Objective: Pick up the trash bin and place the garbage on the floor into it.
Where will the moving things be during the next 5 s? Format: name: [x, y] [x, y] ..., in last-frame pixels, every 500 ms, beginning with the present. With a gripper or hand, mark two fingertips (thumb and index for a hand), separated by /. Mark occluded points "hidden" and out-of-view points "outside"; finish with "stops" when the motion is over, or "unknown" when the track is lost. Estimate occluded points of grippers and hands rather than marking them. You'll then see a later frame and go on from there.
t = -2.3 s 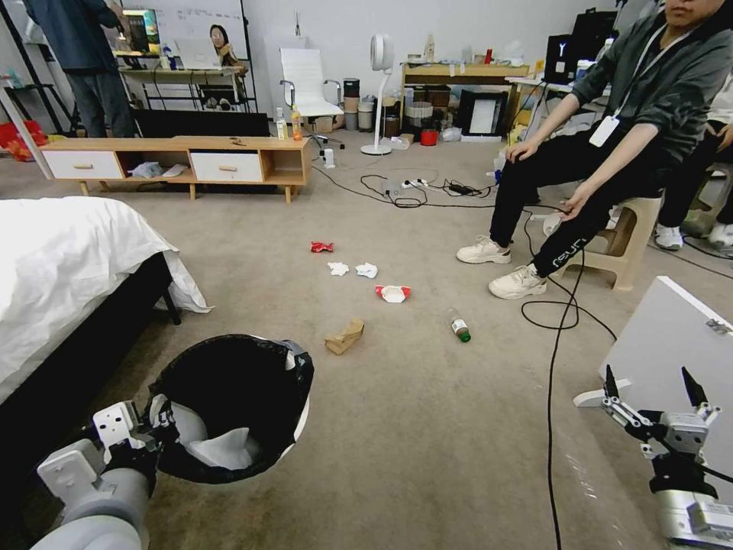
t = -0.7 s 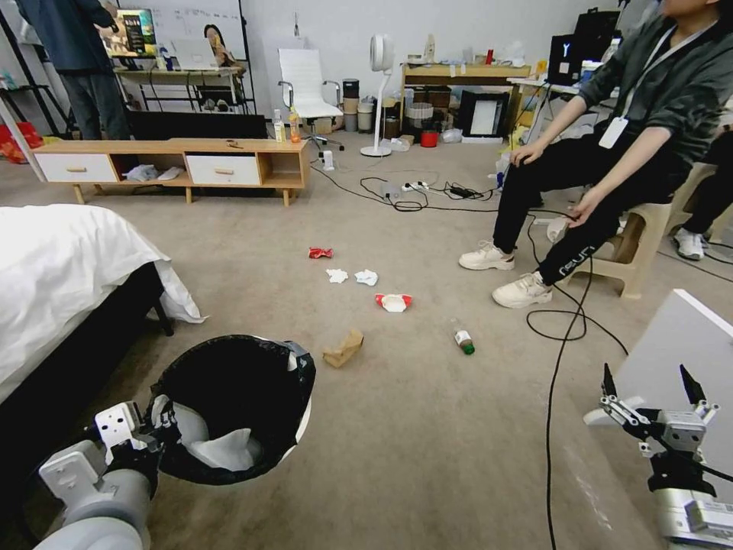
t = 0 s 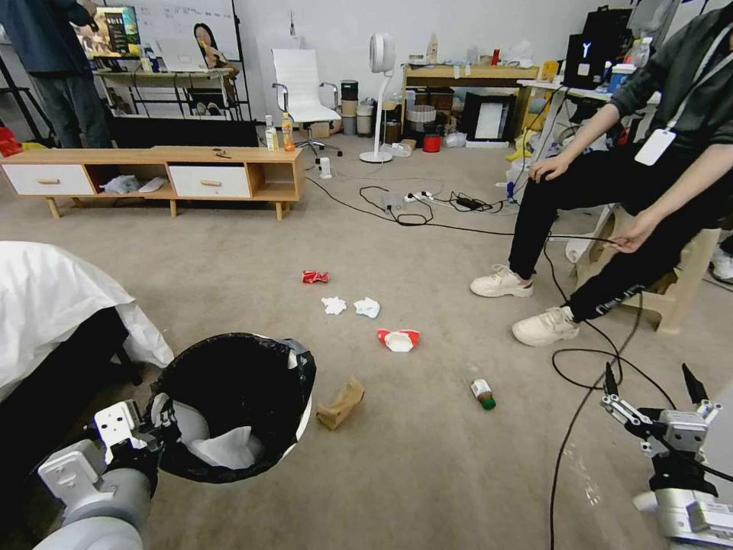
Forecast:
trash bin with black liner: [234, 408] [234, 408] [234, 408] [234, 407] [233, 406] [233, 406] [233, 404] [234, 402] [243, 403] [253, 409] [259, 415]
brown paper bag: [340, 404] [340, 414] [340, 424] [341, 465] [346, 464] [351, 463] [363, 463] [392, 464] [403, 464] stops
clear bottle with green cap: [480, 387] [483, 396] [488, 407] [504, 446] [510, 448] [515, 450] [532, 458] [569, 478] [584, 486] stops
flattened red and white paper carton: [399, 340] [400, 346] [401, 353] [408, 379] [413, 380] [418, 381] [434, 383] [468, 391] [482, 394] stops
hand on the left: [547, 178]/[536, 181] [583, 186]/[572, 189] [602, 204]/[589, 209] [675, 253]/[661, 261] [681, 256]/[669, 264] [687, 259]/[677, 267] [699, 264]/[689, 272] outside outside outside outside
hand on the right: [610, 239]/[615, 249] [626, 239]/[632, 249] [633, 245]/[640, 257] [680, 258]/[681, 268] outside outside outside outside outside outside outside
robot's left gripper: [163, 406]/[167, 404] [163, 406]/[167, 404] [163, 406]/[167, 404] [164, 406]/[168, 404] [163, 407]/[167, 405] [162, 406]/[166, 404] [162, 403]/[166, 400] [159, 403]/[163, 401] [174, 398]/[178, 396] [185, 401]/[189, 399] [190, 408]/[194, 406]
robot's right gripper: [685, 372]/[609, 368] [683, 371]/[607, 368] [682, 371]/[607, 368] [678, 370]/[603, 366] [659, 365]/[587, 366] [632, 357]/[565, 362] [577, 349]/[521, 365] [504, 346]/[465, 376] [481, 397]/[465, 439] [463, 432]/[461, 478] [419, 427]/[418, 471]

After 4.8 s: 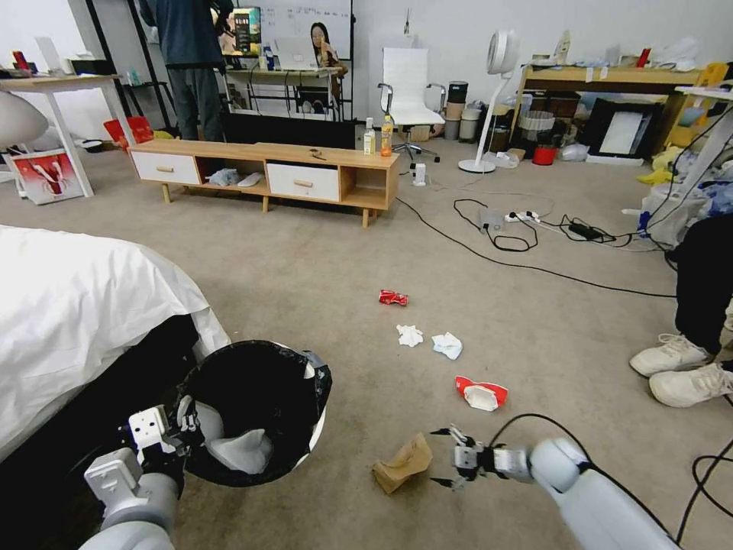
trash bin with black liner: [255, 414] [263, 415] [266, 413] [265, 414] [265, 414] [267, 414] [268, 415] [268, 414] [268, 413] [272, 414] [292, 422]
brown paper bag: [403, 464] [403, 464] [403, 464] [403, 464] [403, 464] [403, 464] [404, 466] [405, 468] [412, 447] [426, 395] [415, 334]
robot's right gripper: [434, 434]/[434, 479] [402, 428]/[402, 473] [386, 442]/[387, 487] [383, 463]/[389, 512] [398, 464]/[403, 512] [402, 452]/[405, 498] [406, 459]/[407, 496] [414, 469]/[414, 479] [409, 470]/[409, 470] [442, 404]/[442, 404] [488, 314]/[488, 314]

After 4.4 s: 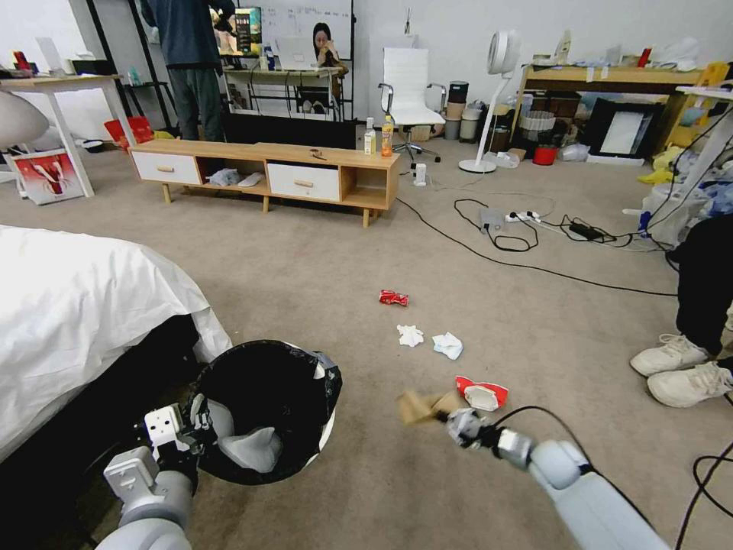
trash bin with black liner: [268, 412] [288, 420] [309, 428] [336, 424] [349, 411] [358, 407] [357, 413] [349, 416] [335, 411] [328, 408] [326, 409]
brown paper bag: [428, 407] [417, 346] [405, 286] [365, 320] [348, 364] [345, 384] [352, 406] [360, 426] [351, 416] [346, 411] [345, 411]
robot's left gripper: [199, 405]/[203, 403] [200, 403]/[204, 402] [237, 411]/[241, 410] [276, 406]/[279, 405] [292, 393]/[295, 392] [304, 388]/[307, 387] [300, 397]/[303, 396] [292, 399]/[295, 399] [278, 396]/[281, 395] [269, 392]/[273, 391] [269, 392]/[272, 391]
robot's right gripper: [426, 422]/[426, 422] [486, 331]/[486, 331] [434, 280]/[434, 280] [382, 332]/[382, 332] [361, 380]/[361, 380] [357, 398]/[357, 398] [366, 383]/[354, 402] [382, 364]/[352, 408] [455, 257]/[408, 297] [598, 290]/[538, 295] [637, 415]/[578, 409]

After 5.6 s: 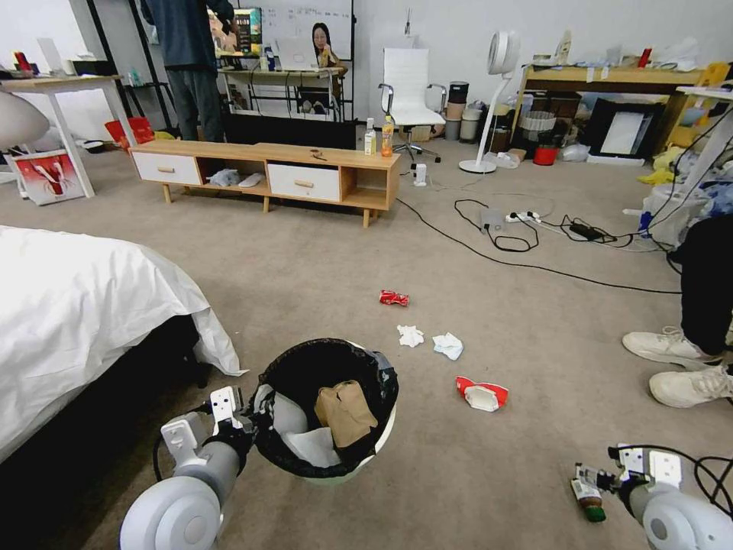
trash bin with black liner: [326, 410] [326, 413] [327, 415] [330, 417] [332, 418] [334, 419] [335, 419] [333, 416] [333, 416] [345, 420] [367, 423]
brown paper bag: [345, 414] [345, 416] [345, 417] [348, 419] [350, 420] [352, 421] [353, 421] [350, 418] [350, 418] [361, 423] [382, 427]
clear bottle with green cap: [584, 486] [584, 486] [584, 486] [584, 486] [582, 483] [579, 480] [581, 459] [579, 366] [486, 304] [410, 327] [387, 354]
robot's left gripper: [268, 396]/[272, 395] [270, 397]/[274, 396] [271, 400]/[274, 399] [274, 401]/[277, 400] [275, 401]/[279, 400] [279, 401]/[282, 400] [278, 402]/[282, 401] [276, 399]/[280, 398] [275, 398]/[278, 397] [288, 402]/[291, 401] [313, 402]/[316, 402]
robot's right gripper: [633, 478]/[578, 466] [621, 501]/[571, 491] [609, 483]/[563, 475] [629, 504]/[582, 495] [615, 500]/[572, 494] [592, 495]/[573, 493] [592, 483]/[576, 481] [603, 367]/[585, 369] [486, 306]/[469, 316] [425, 335]/[411, 350] [398, 366]/[387, 384]

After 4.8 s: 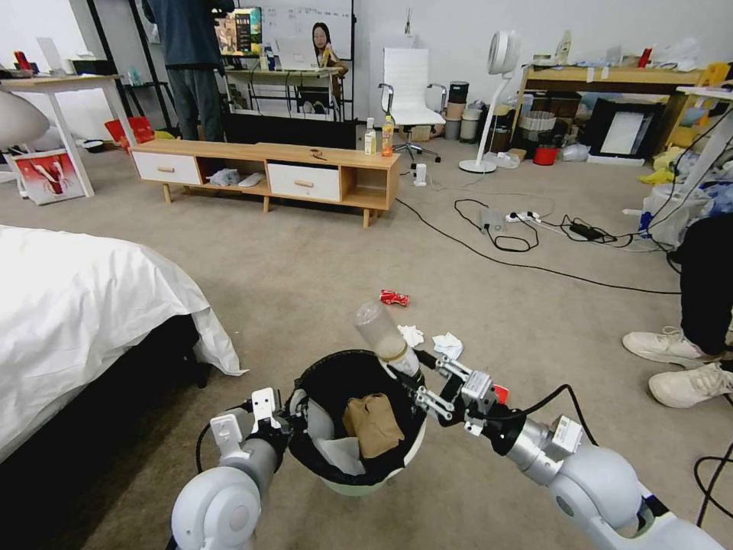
trash bin with black liner: [357, 422] [383, 425] [384, 428] [385, 427] [376, 424] [343, 397] [325, 379] stops
brown paper bag: [372, 425] [397, 431] [397, 437] [396, 438] [387, 434] [356, 407] [340, 392] stops
clear bottle with green cap: [389, 343] [383, 371] [381, 426] [381, 446] [372, 443] [341, 415] [324, 399] stops
flattened red and white paper carton: [482, 394] [482, 394] [482, 394] [482, 394] hidden [482, 394] [482, 394] [482, 396] [493, 422] [513, 480] [513, 480]
robot's left gripper: [302, 401]/[305, 400] [328, 401]/[331, 400] [332, 403]/[336, 403] [331, 403]/[335, 402] [322, 401]/[325, 401] [286, 382]/[289, 380] [268, 369]/[271, 368] stops
robot's right gripper: [406, 353]/[394, 369] [399, 378]/[389, 396] [404, 381]/[390, 405] [416, 376]/[388, 425] [424, 344]/[391, 393] [547, 279]/[491, 290] [574, 347]/[518, 346] [569, 357]/[513, 357] [569, 351]/[514, 351] [568, 350]/[514, 350] [586, 375]/[533, 387]

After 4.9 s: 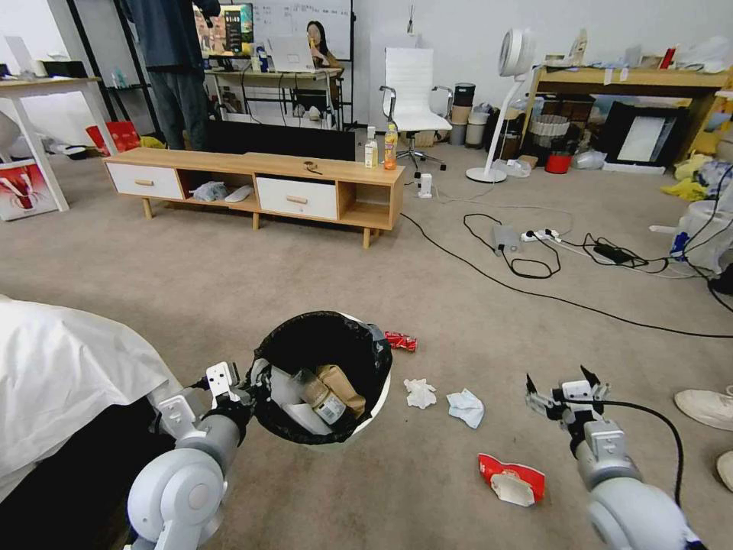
trash bin with black liner: [322, 380] [320, 382] [322, 386] [326, 392] [324, 395] [324, 398] [325, 401] [327, 402] [327, 403] [327, 407] [332, 414]
brown paper bag: [338, 391] [336, 393] [338, 398] [342, 403] [340, 406] [340, 408] [340, 412] [341, 413] [340, 415] [340, 418] [346, 424]
clear bottle with green cap: [322, 399] [320, 401] [322, 406] [326, 411] [324, 414] [324, 417] [325, 421] [326, 421] [325, 423] [326, 426] [331, 432]
flattened red and white paper carton: [513, 480] [513, 480] [513, 480] [513, 480] [513, 480] [513, 480] [513, 480] [515, 464] [518, 417] [506, 338] [457, 297]
robot's left gripper: [265, 370]/[268, 368] [263, 372]/[266, 370] [265, 377]/[268, 376] [269, 381]/[273, 380] [267, 384]/[270, 383] [267, 387]/[270, 386] [268, 390]/[271, 389] [271, 390]/[274, 389] [270, 389]/[273, 388] [267, 394]/[270, 393] [274, 398]/[278, 397]
robot's right gripper: [583, 369]/[528, 375] [564, 414]/[536, 451] [536, 463]/[530, 515] [540, 474]/[533, 522] [539, 470]/[527, 512] [530, 470]/[513, 507] [513, 476]/[502, 498] [516, 487]/[514, 490] [520, 435]/[520, 435] [511, 339]/[511, 339] [455, 304]/[455, 305]

